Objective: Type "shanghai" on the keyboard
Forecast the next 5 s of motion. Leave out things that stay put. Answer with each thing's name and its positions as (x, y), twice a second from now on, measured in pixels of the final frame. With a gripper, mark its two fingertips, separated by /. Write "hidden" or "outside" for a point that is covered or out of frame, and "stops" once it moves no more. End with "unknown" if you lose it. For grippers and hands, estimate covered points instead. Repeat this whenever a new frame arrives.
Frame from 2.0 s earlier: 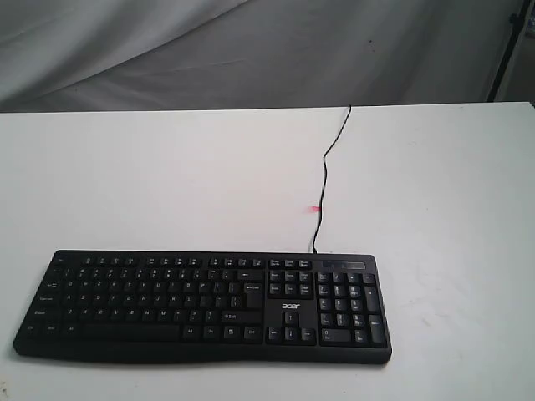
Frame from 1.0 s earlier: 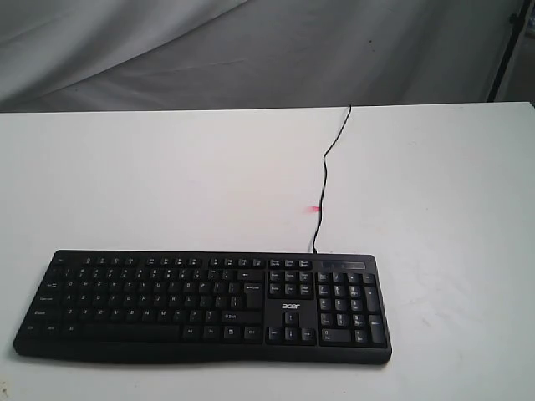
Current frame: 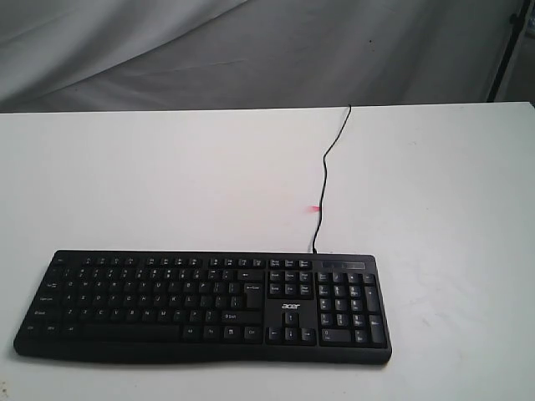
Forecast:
robot's right gripper: outside outside outside outside outside outside (295, 132)/(295, 132) (193, 202)/(193, 202) (117, 265)/(117, 265) (103, 292)/(103, 292) (64, 295)/(64, 295)

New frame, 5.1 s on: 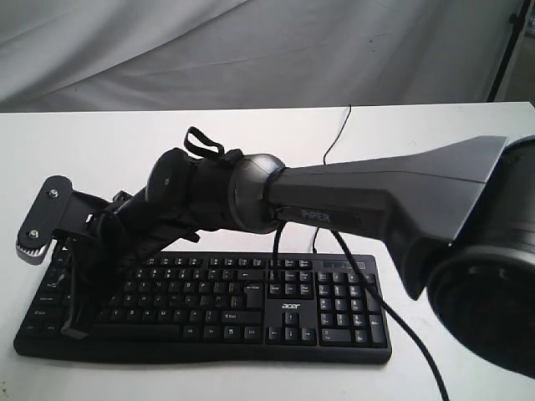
robot's right gripper: (60, 290)/(60, 290) (68, 290)/(68, 290) (67, 301)/(67, 301) (67, 301)/(67, 301) (70, 303)/(70, 303) (67, 299)/(67, 299) (89, 296)/(89, 296) (124, 293)/(124, 293) (126, 291)/(126, 291) (129, 297)/(129, 297) (130, 296)/(130, 296)

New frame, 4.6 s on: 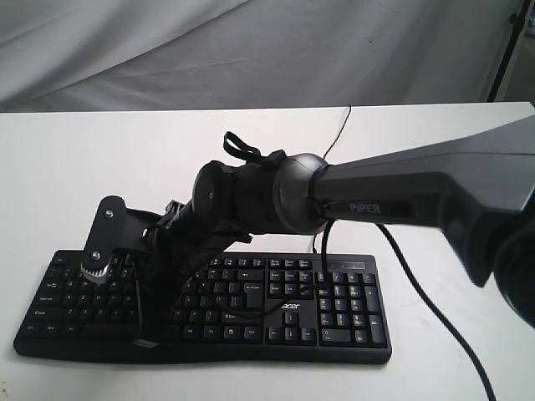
robot's right gripper: (130, 297)/(130, 297) (130, 296)/(130, 296) (133, 301)/(133, 301) (133, 303)/(133, 303) (127, 292)/(127, 292) (116, 288)/(116, 288) (63, 278)/(63, 278) (49, 282)/(49, 282) (51, 285)/(51, 285) (55, 294)/(55, 294) (51, 299)/(51, 299)

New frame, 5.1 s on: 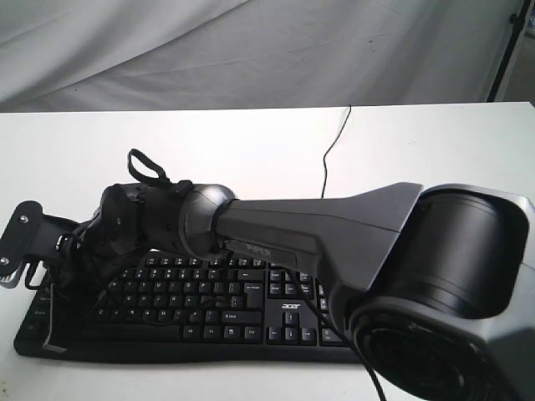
robot's right gripper: (51, 299)/(51, 299) (55, 303)/(55, 303) (45, 284)/(45, 284) (109, 272)/(109, 272) (139, 296)/(139, 296) (128, 312)/(128, 312) (129, 312)/(129, 312) (131, 317)/(131, 317) (132, 316)/(132, 316) (135, 319)/(135, 319) (126, 301)/(126, 301)

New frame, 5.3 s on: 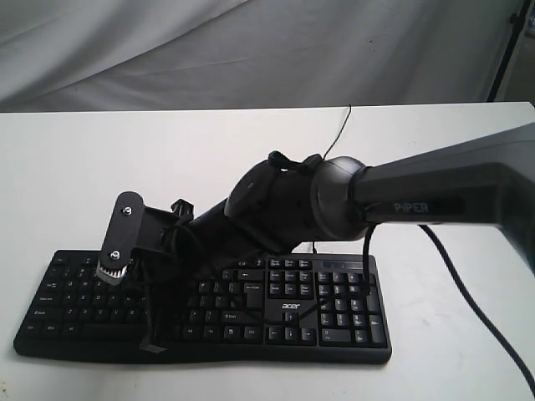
robot's right gripper: (123, 297)/(123, 297) (108, 293)/(108, 293) (115, 296)/(115, 296) (116, 298)/(116, 298) (117, 299)/(117, 299) (116, 303)/(116, 303) (117, 307)/(117, 307) (108, 291)/(108, 291) (118, 295)/(118, 295) (126, 297)/(126, 297) (129, 301)/(129, 301)

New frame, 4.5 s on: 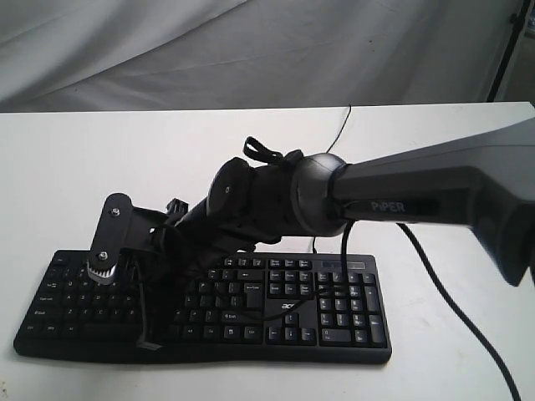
robot's right gripper: (126, 297)/(126, 297) (129, 301)/(129, 301) (125, 294)/(125, 294) (66, 288)/(66, 288) (52, 298)/(52, 298) (52, 300)/(52, 300) (55, 298)/(55, 298) (105, 254)/(105, 254) (164, 283)/(164, 283) stops

